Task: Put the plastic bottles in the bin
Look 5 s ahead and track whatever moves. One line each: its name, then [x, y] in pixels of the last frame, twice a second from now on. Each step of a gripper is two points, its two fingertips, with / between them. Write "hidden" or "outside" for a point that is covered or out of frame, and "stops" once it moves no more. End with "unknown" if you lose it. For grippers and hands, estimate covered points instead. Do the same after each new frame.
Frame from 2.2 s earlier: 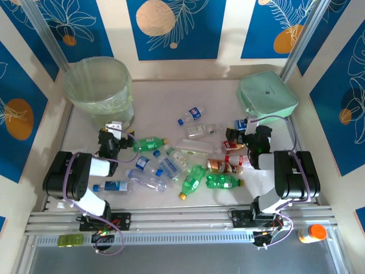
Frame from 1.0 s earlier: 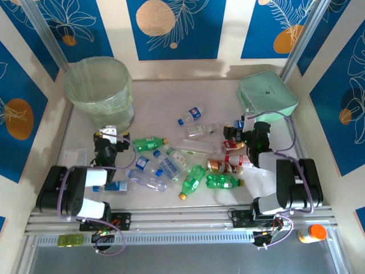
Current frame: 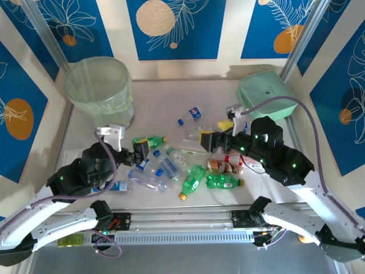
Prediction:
small clear bottle with blue cap and blue label: [113, 187] [113, 187] [113, 187] [113, 187] [113, 187] [110, 182] [102, 166] [109, 124] [115, 82] [101, 74] [100, 83]
robot's left gripper: [122, 135]/[145, 139] [93, 188]/[105, 169] [104, 189]/[115, 167] [113, 194]/[121, 173] [113, 202]/[119, 182] [112, 192]/[115, 183] [101, 168]/[105, 159] [104, 139]/[112, 134] [120, 78]/[128, 73] [99, 77]/[103, 68] [101, 93]/[104, 85]
robot's right gripper: [200, 132]/[218, 123] [212, 148]/[227, 153] [214, 149]/[229, 155] [217, 149]/[232, 155] [217, 149]/[232, 155] [217, 147]/[232, 152] [213, 143]/[228, 145] [208, 138]/[223, 137] [203, 138]/[217, 135] [210, 139]/[225, 137] [206, 142]/[221, 140]

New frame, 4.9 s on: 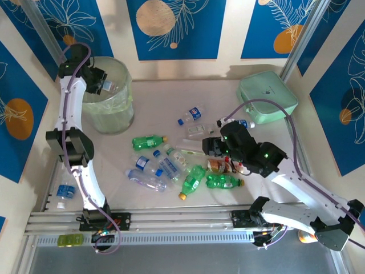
clear bottle with white cap and blue label: [67, 187] [67, 187] [67, 187] [67, 187] [67, 187] [67, 187] [67, 187] [67, 187] [67, 187] [65, 184] [62, 179]
robot's left gripper: [100, 89]/[103, 81] [106, 103]/[108, 96] [107, 108]/[112, 95] [102, 96]/[107, 81] [65, 104]/[71, 85] [64, 173]/[61, 150] [58, 181]/[56, 159] [53, 199]/[56, 181] [72, 202]/[63, 186] [69, 196]/[60, 184] [71, 192]/[65, 184]
robot's right gripper: [207, 142]/[222, 140] [203, 142]/[218, 140] [201, 142]/[216, 140] [204, 139]/[219, 136] [206, 143]/[221, 140] [205, 147]/[220, 142] [200, 152]/[214, 146] [194, 154]/[208, 149] [192, 157]/[206, 151] [190, 158]/[204, 153] [187, 155]/[201, 150]

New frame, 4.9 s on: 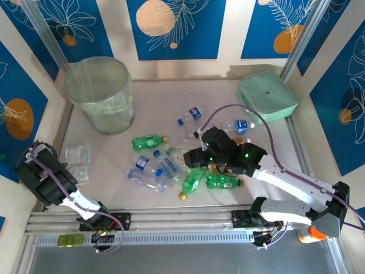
clear bottle with white cap and blue label: [63, 180] [61, 175] [75, 152] [113, 157] [124, 109] [109, 76] [100, 80] hidden hidden hidden hidden
robot's left gripper: [72, 193]/[65, 184] [68, 188]/[63, 180] [76, 166]/[76, 154] [111, 158]/[120, 150] [125, 100]/[139, 103] [94, 69]/[106, 64] [95, 84]/[104, 76] [99, 94]/[108, 85] [100, 96]/[111, 83] [102, 74]/[118, 64] [143, 120]/[160, 122]
robot's right gripper: [187, 156]/[201, 151] [187, 156]/[201, 150] [194, 152]/[209, 146] [201, 144]/[217, 138] [203, 139]/[219, 131] [211, 131]/[228, 125] [216, 135]/[233, 130] [216, 134]/[233, 129] [217, 133]/[234, 128] [220, 129]/[237, 125] [240, 138]/[249, 144]

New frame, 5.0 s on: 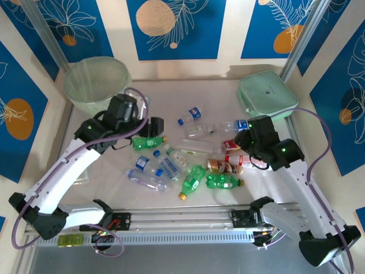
clear bottle with red cap: [249, 162] [249, 162] [249, 162] [250, 158] [257, 153] [258, 142] [228, 127] [211, 122] [205, 126] [202, 122] [136, 79]
robot's left gripper: [143, 121]/[161, 123] [148, 128]/[164, 133] [146, 127]/[162, 133] [144, 126]/[160, 132] [142, 125]/[159, 131] [145, 125]/[162, 130] [165, 129]/[178, 136] [189, 125]/[198, 131] [208, 133]/[212, 136] [204, 127]/[208, 130] [138, 85]/[144, 82]
robot's right gripper: [240, 138]/[250, 145] [254, 151]/[258, 167] [256, 151]/[258, 166] [255, 153]/[256, 165] [264, 150]/[264, 160] [264, 135]/[265, 143] [226, 110]/[231, 115] [210, 112]/[215, 116] [205, 116]/[209, 120] [207, 117]/[217, 123] [223, 116]/[236, 121]

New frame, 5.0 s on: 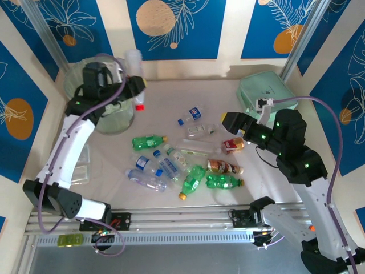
clear bottle with red cap: [136, 79] [105, 68] [101, 77] [110, 100] [113, 105] stops
green bottle with yellow cap: [224, 182] [224, 182] [224, 182] [224, 182] [224, 182] [224, 182] [224, 182] [224, 182] [224, 182] [223, 183] [231, 186]
robot's left gripper: [139, 85]/[145, 83] [100, 69]/[105, 64] [102, 81]/[107, 75] [105, 93]/[112, 81] [103, 82]/[111, 69] [148, 108]/[162, 104] [148, 131]/[162, 132] [146, 130]/[160, 131] stops
robot's right gripper: [223, 115]/[236, 121] [221, 117]/[235, 123] [216, 117]/[230, 124] [211, 119]/[225, 125] [211, 121]/[227, 125] [206, 147]/[222, 146] [202, 177]/[220, 176] [196, 169]/[209, 177] [192, 170]/[206, 180] [192, 168]/[203, 176] [193, 167]/[203, 172]

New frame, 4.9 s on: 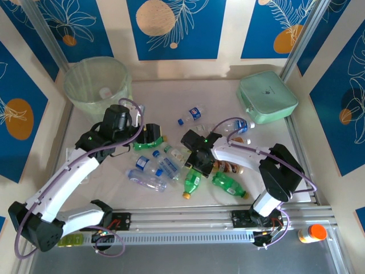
green bottle with yellow cap: [193, 179] [195, 177] [196, 170] [198, 157] [195, 143] [194, 143] [186, 132] [151, 103] [107, 72] [102, 84] [104, 90]
green bottle with yellow cap: [230, 185] [235, 190] stops
robot's left gripper: [145, 129]/[159, 129] [145, 129]/[159, 128] [150, 130]/[163, 130] [166, 139]/[178, 142] [186, 149]/[197, 154] [194, 144]/[201, 147] [193, 139]/[199, 141] [144, 87]/[153, 82] [99, 75]/[106, 65] [101, 90]/[106, 80] [103, 95]/[109, 82]
robot's right gripper: [193, 167]/[203, 173] [193, 166]/[204, 170] [193, 162]/[203, 165] [199, 146]/[208, 149] [199, 130]/[207, 135] [196, 133]/[203, 137] [199, 130]/[213, 138] [219, 125]/[233, 133] [219, 129]/[234, 137] [219, 130]/[234, 139] [221, 132]/[236, 140]

